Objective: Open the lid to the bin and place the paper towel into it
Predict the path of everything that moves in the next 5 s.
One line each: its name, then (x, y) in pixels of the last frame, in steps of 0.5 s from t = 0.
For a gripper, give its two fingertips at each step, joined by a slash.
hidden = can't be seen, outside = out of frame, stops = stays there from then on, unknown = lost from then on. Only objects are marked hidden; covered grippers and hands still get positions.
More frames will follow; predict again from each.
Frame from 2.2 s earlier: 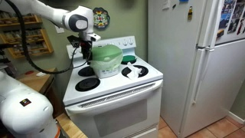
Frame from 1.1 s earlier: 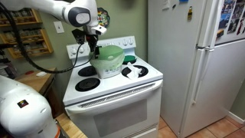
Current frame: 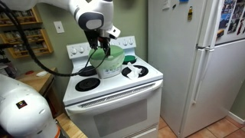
green bin lid: (107, 53) (107, 53) (107, 53) (107, 53) (107, 53) (107, 53) (107, 53) (107, 53) (107, 52) (106, 49) (105, 43)
gripper: (107, 58)/(102, 49) (107, 58)/(103, 49) (105, 57)/(101, 48) (104, 58)/(100, 49) (107, 62)/(104, 52) (108, 61)/(105, 51) (109, 61)/(106, 51) (109, 60)/(107, 50) (110, 59)/(107, 48) (111, 52)/(108, 41) (111, 43)/(107, 32)

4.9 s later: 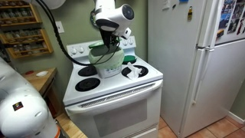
green bin lid: (105, 44) (104, 41) (101, 38) (99, 36) (99, 35) (99, 42) (99, 56) (100, 60) stops
gripper: (111, 44)/(108, 33) (110, 40)/(107, 29) (105, 32)/(102, 21) (101, 27)/(99, 16) (100, 25)/(98, 14) (104, 28)/(102, 18) (107, 32)/(105, 22) (116, 35)/(112, 26) (126, 45)/(120, 39) (127, 47)/(122, 41) (129, 58)/(126, 53)

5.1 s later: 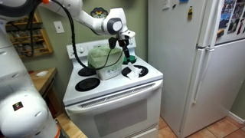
crumpled white paper towel: (134, 71) (134, 72) (134, 72) (135, 72) (135, 69) (137, 57) (124, 42) (115, 44) (108, 50) hidden hidden
gripper: (129, 61)/(126, 56) (133, 66)/(130, 60) (137, 72)/(134, 66) (138, 74)/(136, 70) (136, 69)/(135, 68) (137, 55)/(137, 55) (126, 40)/(126, 39) (111, 42)/(111, 42) (106, 50)/(106, 50) (110, 55)/(108, 54) (115, 54)/(109, 51)

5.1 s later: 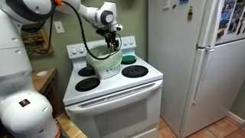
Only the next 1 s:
gripper: (116, 51)/(109, 48) (114, 40)/(109, 35) (113, 35)/(108, 30)

